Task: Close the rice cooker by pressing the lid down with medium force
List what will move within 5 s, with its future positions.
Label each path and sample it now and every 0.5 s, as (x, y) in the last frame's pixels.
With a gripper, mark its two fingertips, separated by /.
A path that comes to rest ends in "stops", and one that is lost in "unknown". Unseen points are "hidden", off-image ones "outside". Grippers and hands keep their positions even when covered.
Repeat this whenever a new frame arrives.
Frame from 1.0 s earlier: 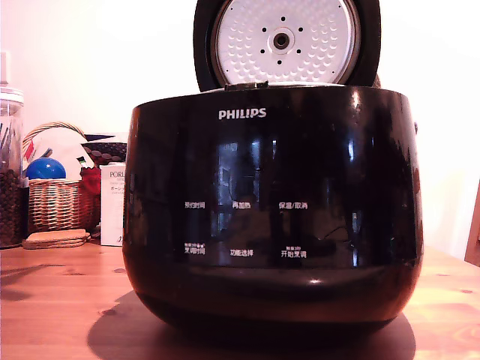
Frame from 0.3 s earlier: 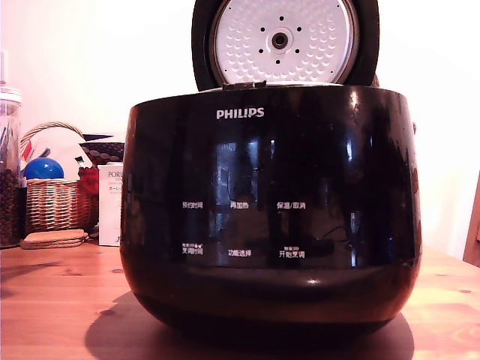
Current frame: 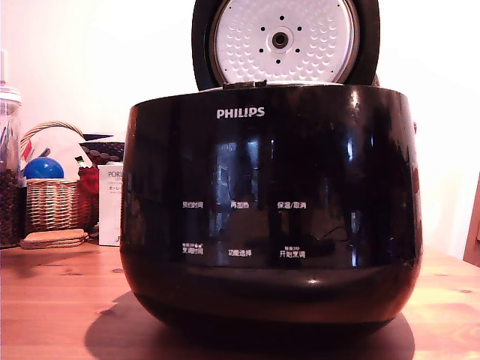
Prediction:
black rice cooker lid: (286, 34) (286, 34) (286, 34) (287, 32) (286, 30) (284, 30) (283, 31) (281, 34) (277, 39) (274, 44) (272, 50)
black robot gripper: outside outside (261, 22)/(251, 11) (264, 19)/(253, 8) (266, 24)/(256, 12) (276, 11)/(265, 2) outside outside (248, 8)/(237, 1) (239, 16)/(229, 4) (231, 26)/(225, 12)

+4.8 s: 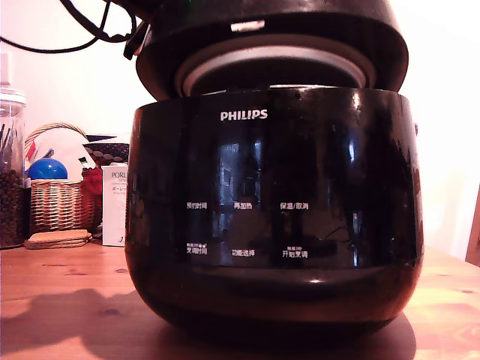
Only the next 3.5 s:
black rice cooker lid: (272, 47) (272, 55) (273, 61) (273, 62) stops
black robot gripper: (233, 22)/(223, 9) (228, 32)/(227, 17) (212, 45)/(212, 33) (215, 45)/(216, 33) (227, 46)/(232, 37) (230, 43)/(236, 33) (153, 29)/(164, 26) (79, 15)/(94, 20)

